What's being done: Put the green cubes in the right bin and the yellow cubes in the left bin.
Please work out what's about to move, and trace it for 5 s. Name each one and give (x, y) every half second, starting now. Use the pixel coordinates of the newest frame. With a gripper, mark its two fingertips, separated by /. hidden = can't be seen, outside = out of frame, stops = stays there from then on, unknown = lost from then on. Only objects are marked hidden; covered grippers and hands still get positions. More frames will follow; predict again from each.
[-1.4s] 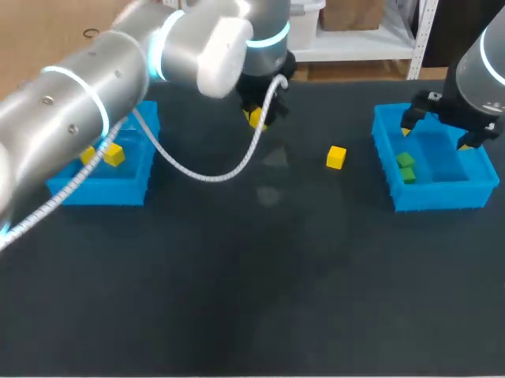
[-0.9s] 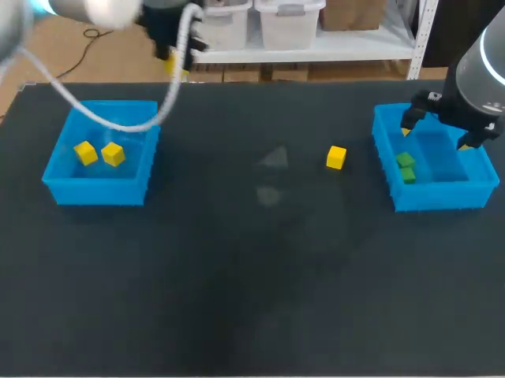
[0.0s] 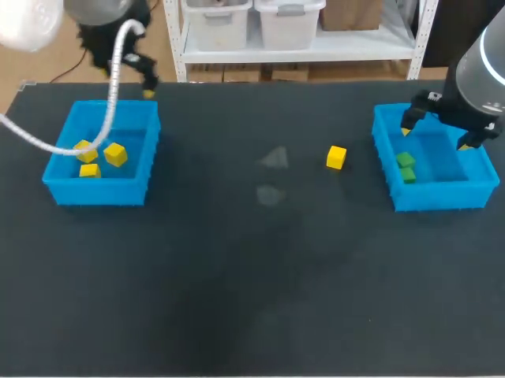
yellow cube: (336, 158) (336, 158) (336, 158) (336, 158) (336, 158) (336, 158) (336, 158) (327, 148) (274, 108) (181, 107) (88, 105)
robot's left gripper: (110, 77)/(146, 93) (223, 108)/(260, 126) (285, 138)/(326, 149) (302, 143)/(342, 152) (303, 150)/(343, 161) (308, 154)/(348, 166) (311, 155)/(350, 168) (320, 151)/(339, 158) (270, 89)/(283, 93) (146, 47)/(161, 48) (59, 102)/(75, 102)

